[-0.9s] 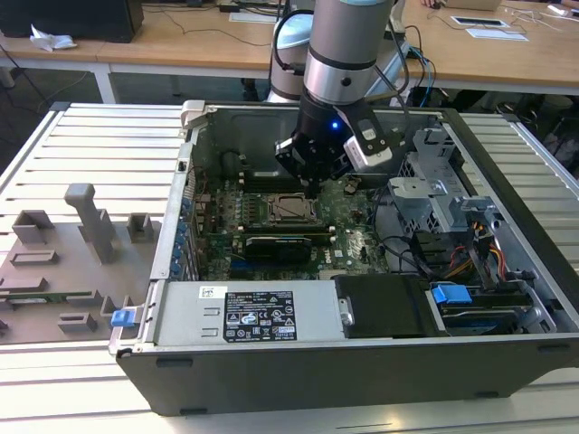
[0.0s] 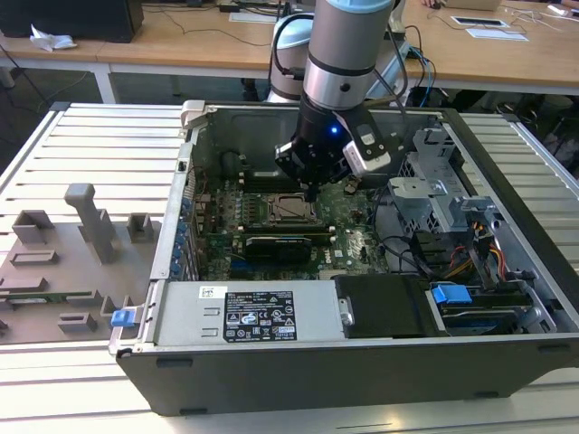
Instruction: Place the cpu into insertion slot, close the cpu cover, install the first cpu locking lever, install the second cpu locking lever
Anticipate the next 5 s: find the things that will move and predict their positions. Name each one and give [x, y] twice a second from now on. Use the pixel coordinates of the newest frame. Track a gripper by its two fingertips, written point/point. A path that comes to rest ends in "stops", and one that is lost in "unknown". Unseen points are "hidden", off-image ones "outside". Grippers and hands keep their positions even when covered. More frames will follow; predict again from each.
metal cpu locking lever: [314, 208] [314, 208] [313, 209] [313, 209] [313, 209] [313, 209] [312, 210] [311, 210] [307, 213] [301, 216] [296, 220]
gripper: [311, 201]/[310, 201] [311, 201]/[310, 201] [311, 202]/[310, 202] [311, 204]/[310, 204] [310, 205]/[310, 205] [310, 206]/[310, 206] [310, 207]/[309, 207] [310, 209]/[309, 209] [306, 214]/[305, 214] [292, 220]/[291, 220] [277, 228]/[277, 228]

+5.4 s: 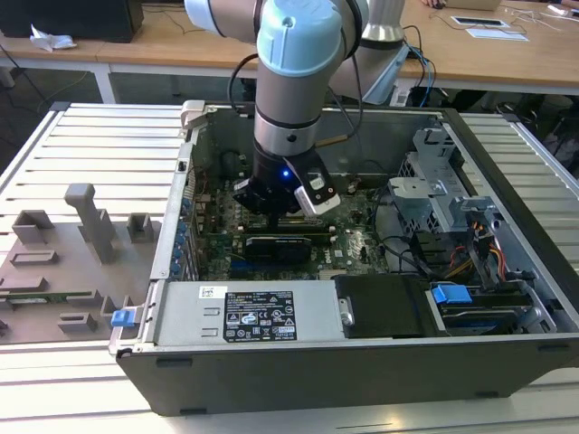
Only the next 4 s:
gripper: [274, 229]/[274, 229] [269, 229]/[268, 229] [266, 227]/[266, 227] [266, 225]/[265, 225] [266, 225]/[265, 225] [266, 224]/[265, 224] [274, 219]/[273, 219] [291, 217]/[290, 217] [293, 210]/[292, 210]

